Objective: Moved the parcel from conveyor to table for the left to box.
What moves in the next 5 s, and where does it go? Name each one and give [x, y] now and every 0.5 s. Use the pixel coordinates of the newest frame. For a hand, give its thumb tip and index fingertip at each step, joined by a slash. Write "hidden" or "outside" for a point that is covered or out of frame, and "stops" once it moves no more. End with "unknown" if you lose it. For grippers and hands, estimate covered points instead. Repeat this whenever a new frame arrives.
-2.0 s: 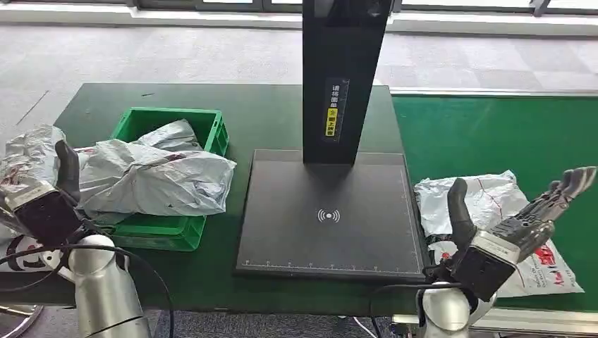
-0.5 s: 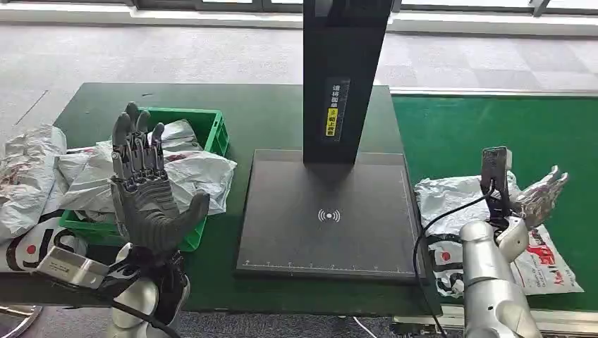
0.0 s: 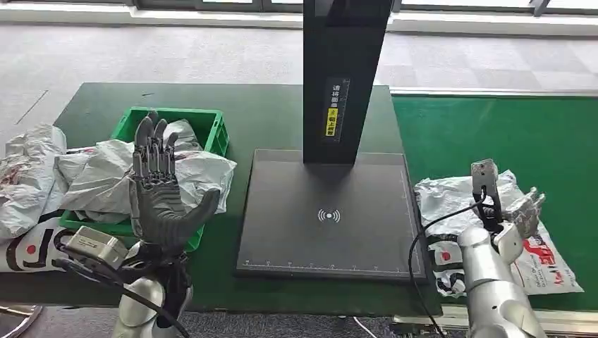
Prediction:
white plastic parcel with red and black print: [491, 235] [491, 235] [491, 235] [490, 235] [488, 236] [485, 236] [482, 229] [527, 200] [508, 178] [434, 176] [362, 180]
left robot hand: [215, 191]/[174, 134] [178, 189]/[137, 135] [175, 189]/[132, 137] [173, 189]/[129, 137] [173, 189]/[128, 137] [172, 189]/[126, 136] [168, 190]/[119, 142] [162, 195]/[110, 148] [158, 195]/[105, 149] [158, 192]/[107, 147] [159, 187]/[109, 142]
right robot hand: [491, 197]/[534, 190] [476, 213]/[517, 206] [464, 216]/[499, 214] [460, 217]/[490, 218] [459, 219]/[487, 220] [459, 220]/[483, 221] [458, 213]/[477, 208] [524, 198]/[554, 189] [508, 179]/[534, 163] [432, 174]/[451, 155] [358, 176]/[369, 156]

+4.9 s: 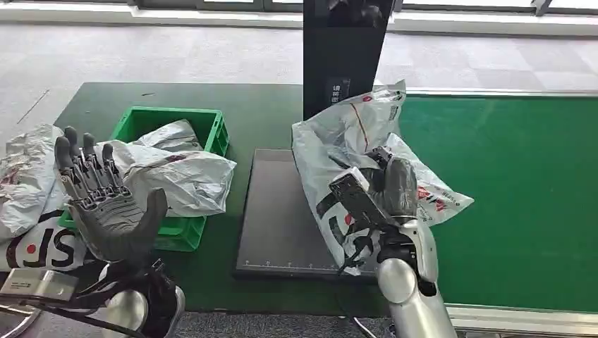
white plastic parcel with red and black print: [367, 177] [339, 189] [332, 201] [332, 204] [329, 206] [325, 209] [325, 212] [325, 215] [326, 218] stops
left robot hand: [159, 190]/[108, 145] [161, 176]/[110, 134] [168, 170]/[119, 129] [169, 170]/[120, 129] [168, 169]/[118, 129] [180, 171]/[130, 129] [213, 178]/[164, 128] [245, 185]/[198, 127] [274, 206]/[236, 145] [301, 237]/[278, 176] [302, 238]/[283, 181]
right robot hand: [364, 173]/[377, 152] [331, 189]/[336, 171] [318, 198]/[321, 183] [318, 200]/[321, 185] [310, 201]/[313, 180] [315, 198]/[333, 169] [352, 187]/[406, 156] [388, 176]/[478, 143] [414, 175]/[529, 142] [432, 180]/[564, 148] [429, 180]/[560, 147]

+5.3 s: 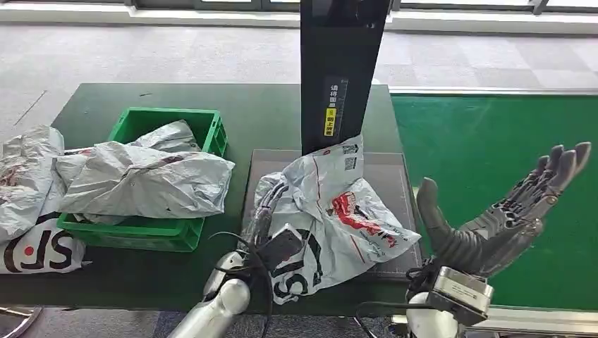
white plastic parcel with red and black print: [328, 220] [329, 219] [327, 218] [321, 209] [297, 165] [235, 131] [175, 118] [154, 118] [150, 127] [141, 138] [139, 141]
left robot hand: [303, 239]/[285, 184] [303, 229]/[291, 191] [297, 225]/[286, 204] [297, 214]/[286, 197] [257, 181]/[249, 164] [191, 161]/[178, 143] [135, 153]/[118, 140] [116, 151]/[100, 142] [111, 154]/[95, 146] [101, 159]/[79, 151] [86, 161]/[42, 148]
right robot hand: [427, 179]/[558, 147] [432, 170]/[566, 137] [434, 163]/[574, 130] [435, 161]/[576, 130] [440, 166]/[580, 137] [441, 171]/[579, 145] [439, 177]/[571, 152] [437, 179]/[565, 154] [438, 180]/[565, 155] [441, 180]/[568, 155] [444, 176]/[576, 152]

